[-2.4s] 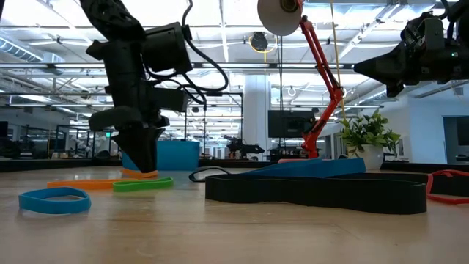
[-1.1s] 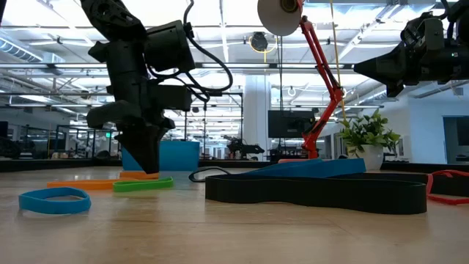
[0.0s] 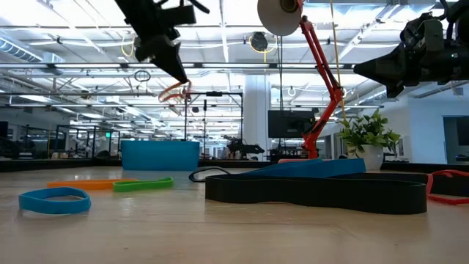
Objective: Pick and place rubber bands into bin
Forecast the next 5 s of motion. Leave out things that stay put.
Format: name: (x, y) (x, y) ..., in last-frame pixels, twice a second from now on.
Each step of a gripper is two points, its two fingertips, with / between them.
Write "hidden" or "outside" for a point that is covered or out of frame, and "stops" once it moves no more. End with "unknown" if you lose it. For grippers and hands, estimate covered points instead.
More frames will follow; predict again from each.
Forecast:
small orange rubber band: (174, 92) (168, 112) (161, 140) hidden hidden hidden hidden hidden hidden hidden hidden
robot's left gripper: (186, 82)/(186, 82) (170, 102)/(170, 102) (166, 144)/(166, 144) (167, 152)/(168, 153) (172, 151)/(173, 152) (174, 136)/(177, 141) (175, 89)/(171, 84) (89, 76)/(65, 63) (16, 131)/outside outside (12, 171)/outside

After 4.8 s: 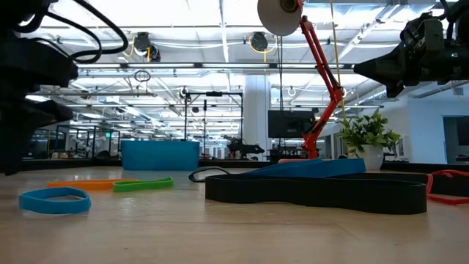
tan rubber band: hidden hidden hidden hidden hidden hidden (199, 45) (197, 62) (182, 103) (167, 135) hidden
robot's left gripper: (7, 174)/outside (19, 166)/outside (11, 170)/outside (6, 174)/outside outside outside (157, 42)/(157, 41) (210, 26)/(210, 26) (185, 84)/(185, 84) (171, 139)/(171, 139) (171, 146)/(172, 147)

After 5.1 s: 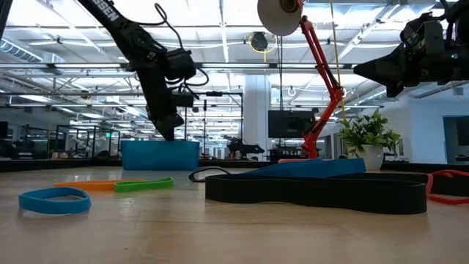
thin black rubber band: (210, 175) (210, 175) (210, 175) (210, 175) (210, 175) (210, 175) (210, 175) (209, 173) (201, 156) (196, 48) (180, 73)
robot's left gripper: (172, 143)/(172, 144) (173, 135)/(174, 136) (172, 134)/(175, 137) (197, 98)/(199, 95) (211, 82)/(206, 77) (215, 133)/(208, 135) (213, 172)/(207, 178) (209, 177)/(204, 180) (201, 160)/(200, 161) (197, 55)/(197, 55) (179, 78)/(179, 78)

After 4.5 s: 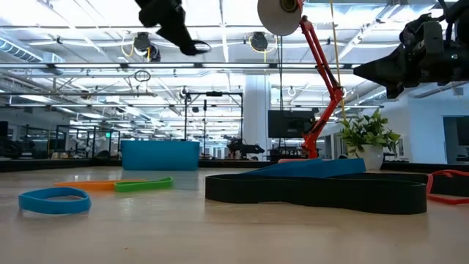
thin black rubber band: (196, 48) (180, 73) (178, 107) hidden hidden hidden hidden hidden hidden hidden hidden
green rubber band: (144, 185) (144, 185) (144, 185) (144, 185) (144, 185) (144, 185) (144, 185) (144, 185) (144, 185) (143, 185) (145, 175)
robot's left gripper: (197, 55)/(197, 55) (179, 78)/(179, 78) (172, 132)/(172, 133) (173, 153)/(173, 154) (172, 152)/(175, 155) (179, 127)/(183, 130) (196, 75)/(192, 64) (175, 70)/(159, 52) (174, 148)/(160, 147) (175, 169)/(165, 169) (170, 185)/(161, 185)

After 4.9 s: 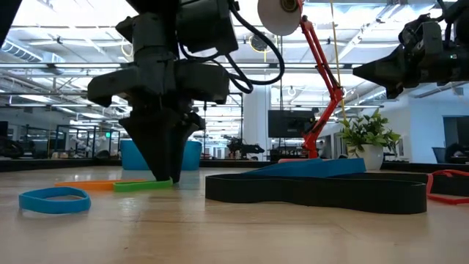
green rubber band: (143, 185) (152, 134) (162, 83) (171, 49) (177, 85) (176, 119) hidden hidden hidden hidden hidden
robot's left gripper: (171, 185)/(161, 185) (161, 182)/(161, 182) (171, 87)/(171, 87) (178, 47)/(177, 46) (173, 75)/(173, 75) (173, 111)/(173, 111) (173, 144)/(174, 144) (174, 146)/(174, 147) (173, 145)/(175, 148) (171, 134)/(174, 137) (186, 91)/(180, 83)

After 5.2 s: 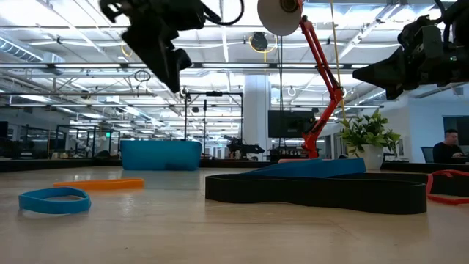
large orange rubber band: (99, 184) (99, 184) (99, 184) (98, 184) (107, 167) (127, 137) (146, 132) (164, 128) hidden hidden hidden
robot's left gripper: (176, 90)/(166, 80) (148, 156)/(125, 154) (143, 179)/(126, 180) (133, 187)/(132, 187) (130, 169)/(129, 169) (161, 88)/(161, 88) (171, 73)/(171, 73) (171, 117)/(171, 117) (168, 148)/(168, 148) (168, 146)/(169, 148) (176, 127)/(177, 131)

